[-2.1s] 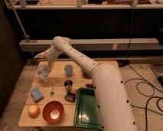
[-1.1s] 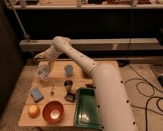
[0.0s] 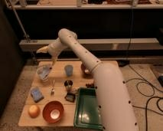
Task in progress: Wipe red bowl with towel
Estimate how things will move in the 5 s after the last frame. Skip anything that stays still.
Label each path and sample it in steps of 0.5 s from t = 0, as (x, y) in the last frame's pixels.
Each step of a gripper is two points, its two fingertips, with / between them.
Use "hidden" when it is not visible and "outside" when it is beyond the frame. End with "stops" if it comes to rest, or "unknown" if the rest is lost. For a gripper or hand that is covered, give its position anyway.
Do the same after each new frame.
blue towel: (44, 72) (44, 72) (44, 72) (44, 72) (44, 72) (45, 72) (44, 72) (42, 70) (42, 77) (41, 86) (44, 96)
robot's right gripper: (51, 64)/(38, 53) (52, 62)/(37, 52) (52, 65)/(36, 58) (55, 69)/(39, 62) (53, 72)/(38, 66) (52, 75)/(38, 69) (47, 72)/(43, 70) (44, 68)/(43, 67) (43, 68)/(42, 68) (42, 82)/(41, 82) (49, 98)/(47, 97)

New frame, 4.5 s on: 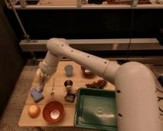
blue towel: (41, 86) (44, 96) (47, 105) (48, 111) (50, 117) (55, 115) (57, 111) (50, 109) (47, 116) (55, 123) (63, 117)
robot's right gripper: (42, 82)/(41, 82) (49, 98)/(47, 97) (48, 101)/(47, 100) (49, 108)/(48, 108) (51, 115)/(49, 114) (57, 111)/(56, 111) (58, 105)/(57, 105) (46, 102)/(45, 102) (40, 114)/(39, 114) (50, 124)/(48, 124) (60, 112)/(59, 112)

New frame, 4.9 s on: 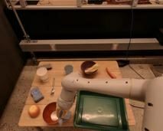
blue towel: (64, 117) (56, 113) (47, 109) (45, 123) (55, 122) (57, 115) (49, 114) (48, 120) (54, 119) (51, 114) (51, 112)
robot's right gripper: (59, 117)/(58, 116) (55, 103)/(54, 103) (43, 106)/(42, 105) (41, 119)/(40, 119) (54, 118)/(53, 118) (57, 110)/(56, 109) (47, 108)/(45, 108) (45, 116)/(44, 115) (56, 118)/(55, 117) (54, 107)/(53, 107) (45, 107)/(44, 107)

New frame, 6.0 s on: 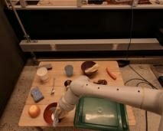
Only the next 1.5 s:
blue towel: (55, 117) (57, 112) (51, 111) (49, 114)
robot's right gripper: (57, 116)/(56, 116) (58, 106)/(57, 106) (47, 103)/(46, 103) (46, 111)/(44, 111)

